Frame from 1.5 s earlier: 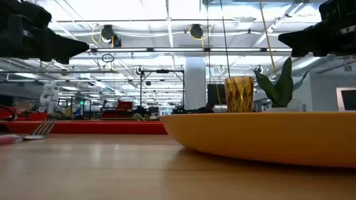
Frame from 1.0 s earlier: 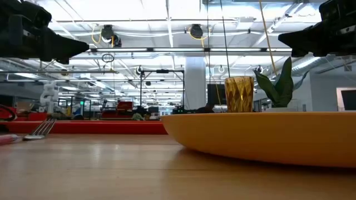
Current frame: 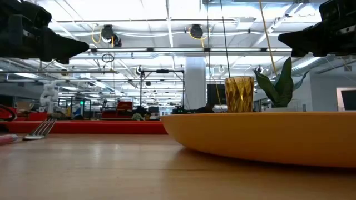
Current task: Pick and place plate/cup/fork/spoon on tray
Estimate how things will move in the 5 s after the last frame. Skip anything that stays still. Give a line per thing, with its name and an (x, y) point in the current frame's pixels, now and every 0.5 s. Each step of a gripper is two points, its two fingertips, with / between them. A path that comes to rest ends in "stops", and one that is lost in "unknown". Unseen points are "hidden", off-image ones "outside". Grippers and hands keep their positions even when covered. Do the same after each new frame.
robot's left gripper: (88, 46)/(86, 45) (88, 46)/(86, 45) (88, 46)/(86, 45) (88, 41)/(86, 39) (85, 1)/(85, 1) outside outside (156, 25)/(156, 25) (157, 30)/(157, 30) (157, 26)/(157, 26) (158, 25)/(158, 24)
robot's right gripper: (280, 36)/(280, 36) (280, 36)/(280, 36) (280, 36)/(280, 36) (280, 36)/(280, 36) (277, 36)/(277, 36) (271, 40)/(271, 40) (270, 51)/(270, 51) (264, 34)/(264, 34) (240, 40)/(240, 38) (243, 73)/(241, 71) (241, 81)/(241, 81)

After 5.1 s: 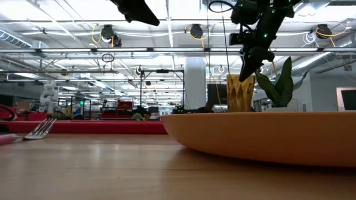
amber faceted cup: (240, 98) (227, 88) (213, 78) (204, 71) (201, 68) (196, 66) (178, 65) (166, 63) (168, 66) (166, 71) (158, 76)
robot's left gripper: (159, 24)/(159, 23) (165, 30)/(166, 29) (180, 53)/(183, 51) (190, 64)/(198, 63) (187, 61)/(197, 63) (192, 19)/(199, 18) (190, 13)/(186, 9) (183, 31)/(170, 25) (179, 34)/(169, 29) (175, 32)/(171, 31) (173, 40)/(167, 33)
robot's right gripper: (240, 79)/(239, 79) (228, 55)/(228, 55) (218, 49)/(218, 49) (214, 47)/(214, 47) (216, 38)/(216, 38) (209, 45)/(209, 45) (201, 38)/(201, 38) (201, 32)/(201, 32) (204, 33)/(203, 33) (203, 37)/(202, 37) (187, 49)/(187, 49)

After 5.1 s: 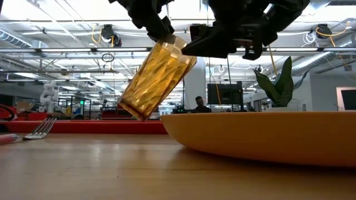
amber faceted cup: (157, 77) (159, 79) (161, 79) (166, 71) (168, 64) (144, 56) (120, 48) (105, 69) (91, 89) (85, 101) (83, 103)
robot's left gripper: (171, 41)/(164, 33) (166, 40)/(155, 33) (161, 43)/(157, 43) (159, 40)/(158, 40) (159, 28)/(158, 27) (141, 5)/(140, 5) (120, 27)/(120, 27) (105, 47)/(105, 47) (97, 76)/(98, 76) (94, 86)/(94, 86) (94, 85)/(96, 86)
robot's right gripper: (184, 51)/(184, 51) (186, 45)/(186, 45) (186, 45)/(186, 45) (186, 30)/(176, 29) (205, 5)/(197, 7) (222, 13)/(212, 16) (226, 28)/(217, 30) (231, 34)/(220, 35) stops

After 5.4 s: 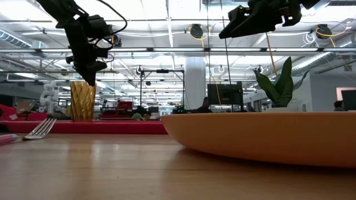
orange plate: (295, 138) (295, 138) (295, 138) (295, 138) (295, 138) (295, 138) (295, 138) (294, 136) (294, 136) (276, 90) (217, 62)
robot's left gripper: (92, 85)/(94, 85) (96, 79)/(99, 81) (99, 64)/(103, 64) (111, 51)/(113, 48) (130, 3)/outside (138, 20)/(136, 11) (144, 49)/(142, 43) (145, 48)/(143, 42) (143, 45)/(142, 39) (144, 44)/(143, 39) (137, 52)/(136, 53)
robot's right gripper: (230, 34)/(220, 35) (229, 32)/(219, 34) (230, 32)/(221, 36) (265, 12)/(245, 22) outside/(342, 11) outside outside outside outside outside (277, 45)/(277, 45)

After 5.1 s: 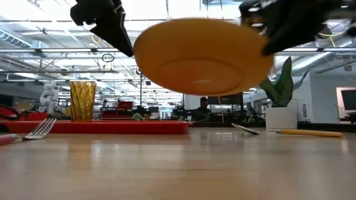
orange plate: (204, 57) (170, 68) (136, 80) (113, 91) (108, 101) (103, 112) (100, 116) (96, 120) stops
robot's left gripper: (133, 53)/(132, 55) (120, 25)/(120, 26) (102, 26)/(102, 27) (100, 24)/(101, 26) (104, 22)/(105, 23) (106, 21)/(107, 21) (107, 21)/(108, 20) (108, 14)/(108, 11) (98, 24)/(96, 20) (63, 57)/(63, 52) (34, 73)/(40, 71)
robot's right gripper: (257, 52)/(257, 52) (205, 71)/(205, 71) (154, 82)/(154, 82) (134, 101)/(134, 101) (130, 110)/(130, 110) (126, 114)/(125, 114) (120, 114)/(118, 110) (144, 83)/(140, 81) (183, 74)/(180, 76) (202, 50)/(204, 51) (201, 44)/(204, 47)

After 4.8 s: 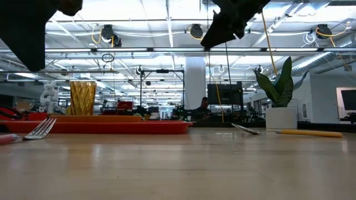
pink-handled fork: (16, 136) (16, 136) (16, 136) (16, 136) (23, 134) (67, 113) (131, 82) (154, 100) (149, 119) (145, 121) (142, 123)
robot's left gripper: (37, 72)/(40, 70) (17, 87)/(27, 86) outside/(14, 117) outside/(10, 145) (12, 148)/(20, 149) (66, 117)/(71, 115) (146, 84)/(150, 83) (160, 97)/(163, 97) (149, 118)/(152, 118) (145, 124)/(148, 124) (144, 123)/(149, 123)
robot's right gripper: (202, 44)/(205, 46) (197, 33)/(199, 37) (200, 21)/(202, 26) (202, 19)/(202, 23) (210, 25)/(208, 26) (234, 21)/(230, 21) (250, 14)/(244, 14) (249, 30)/(243, 29) stops

